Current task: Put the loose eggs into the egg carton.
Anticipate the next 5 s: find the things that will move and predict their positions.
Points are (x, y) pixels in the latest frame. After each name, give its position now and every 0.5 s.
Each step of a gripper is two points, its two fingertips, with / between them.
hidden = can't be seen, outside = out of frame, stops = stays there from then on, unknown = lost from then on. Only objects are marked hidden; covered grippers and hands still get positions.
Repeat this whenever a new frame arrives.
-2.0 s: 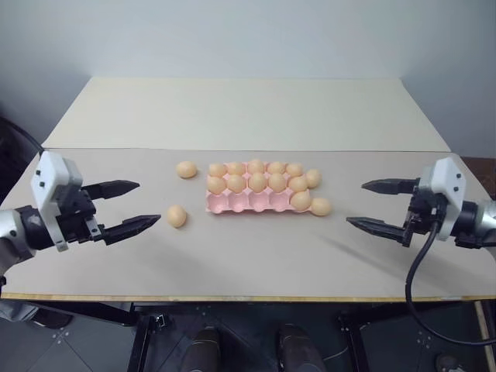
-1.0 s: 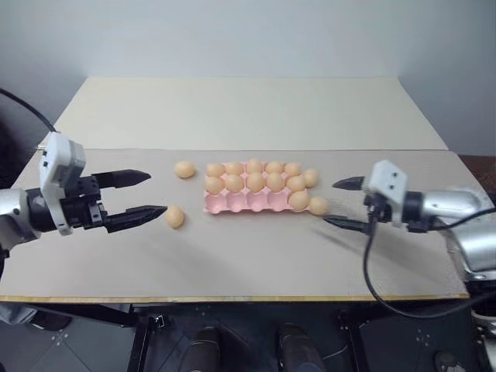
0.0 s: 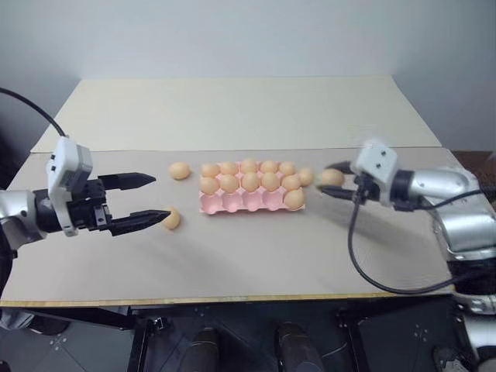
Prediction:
light brown egg: (332, 178) (283, 191) (281, 199) (277, 198) (274, 198) (272, 198) (269, 198) (273, 198) stops
light brown egg: (305, 177) hidden (312, 177) (308, 177) (306, 176) (305, 175) (328, 158) (251, 182) (253, 200) stops
left gripper: (157, 179)/(171, 212) (156, 180)/(171, 212) (149, 180)/(165, 212) (142, 179)/(159, 211) (144, 180)/(160, 213) (142, 181)/(159, 214) (146, 180)/(162, 213) (149, 180)/(164, 213) (144, 182)/(160, 215) (135, 193)/(156, 220) (136, 205)/(160, 225)
right gripper: (324, 168)/(319, 188) (290, 169)/(279, 191) (316, 163)/(299, 192) (339, 171)/(323, 201) (319, 165)/(306, 192) (309, 166)/(303, 185) (332, 153)/(319, 166) (253, 171)/(243, 193) (279, 150)/(263, 183) (313, 166)/(298, 200) (334, 182)/(321, 216)

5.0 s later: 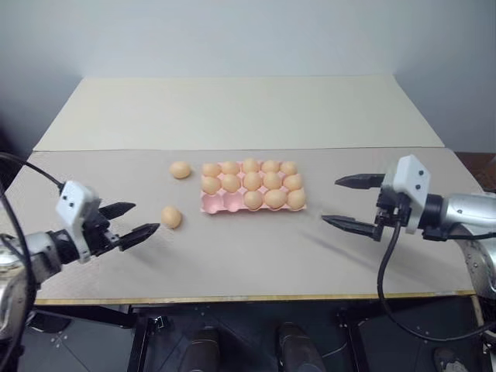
light brown egg: (171, 217) (169, 211) (173, 201) hidden (181, 212) (189, 217) (185, 216) (186, 214) (201, 182) (234, 200) (231, 200)
left gripper: (136, 205)/(160, 225) (156, 211)/(175, 219) (169, 189)/(179, 195) (218, 181)/(225, 189) (174, 177)/(192, 197) (170, 196)/(188, 220) (184, 206)/(206, 229) (181, 208)/(197, 220) (198, 177)/(213, 191) (229, 180)/(243, 205) (148, 170)/(167, 196)
right gripper: (334, 182)/(321, 216) (331, 178)/(316, 212) (333, 175)/(317, 210) (334, 173)/(316, 208) (335, 177)/(316, 211) (336, 179)/(316, 214) (337, 176)/(317, 212) (337, 173)/(316, 208) (332, 175)/(312, 211) (339, 170)/(315, 205) (343, 174)/(321, 208)

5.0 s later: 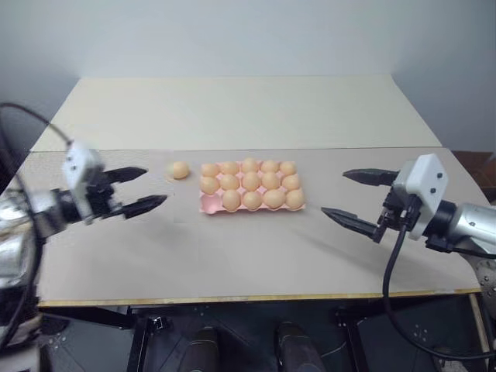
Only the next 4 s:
light brown egg: (179, 170) (183, 169) (186, 168) (183, 168) (185, 170) (189, 176) (200, 184) (210, 202) (213, 201)
left gripper: (148, 170)/(167, 196) (135, 182)/(157, 206) (151, 159)/(178, 172) (174, 159)/(198, 169) (176, 165)/(197, 172) (182, 171)/(200, 180) (196, 178)/(212, 191) (202, 177)/(215, 200) (136, 179)/(153, 208)
right gripper: (343, 174)/(321, 208) (339, 173)/(320, 207) (334, 170)/(316, 205) (329, 174)/(310, 208) (331, 170)/(310, 204) (330, 172)/(309, 206) (328, 176)/(306, 208) (330, 172)/(307, 205) (341, 174)/(321, 205)

